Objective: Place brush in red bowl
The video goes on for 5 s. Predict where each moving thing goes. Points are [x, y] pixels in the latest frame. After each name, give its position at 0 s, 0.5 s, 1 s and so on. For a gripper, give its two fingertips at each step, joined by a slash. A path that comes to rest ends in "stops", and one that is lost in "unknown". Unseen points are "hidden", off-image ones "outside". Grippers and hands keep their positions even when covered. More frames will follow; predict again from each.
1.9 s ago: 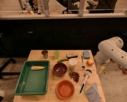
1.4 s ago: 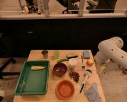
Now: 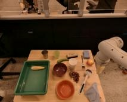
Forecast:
robot's right gripper: [98, 73]/[94, 59] [98, 73]/[94, 59] [97, 73]/[95, 59] [96, 73]/[95, 59] [96, 73]/[95, 59] [97, 74]/[94, 60] [95, 77]/[86, 65] [95, 78]/[86, 65] [94, 79]/[84, 67] [93, 81]/[82, 70] [93, 84]/[81, 73]

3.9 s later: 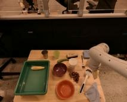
robot's right gripper: [95, 78]/[85, 66] [93, 81]/[82, 70] [93, 83]/[82, 73] [92, 85]/[80, 75] [92, 86]/[80, 76] [92, 87]/[80, 77] [92, 87]/[80, 77] [92, 86]/[81, 76] [92, 85]/[81, 75] [91, 84]/[81, 73] [91, 84]/[82, 73]

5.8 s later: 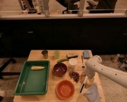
white dish brush with black grip: [85, 81] [85, 82] [84, 79] [85, 79] [86, 80] [86, 80] [86, 80] [86, 80] [86, 79] [87, 77] [85, 78]
robot's right gripper: [90, 84]/[81, 73] [89, 83]/[82, 75] [86, 79]/[84, 78] [86, 79]/[86, 79] [86, 79]/[86, 78] [87, 78]/[86, 78] [87, 78]/[87, 77] [88, 77]/[87, 77] [88, 76]/[87, 76] stops

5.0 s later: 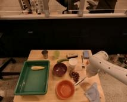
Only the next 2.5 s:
white dish brush with black grip: [85, 78] [85, 78] [84, 79] [83, 80] [82, 81] [80, 83]
robot's right gripper: [88, 75]/[87, 75] [88, 76]/[87, 75] [87, 76]/[87, 75] [86, 77]/[85, 77] [85, 78]/[84, 77] [84, 80]/[83, 79]

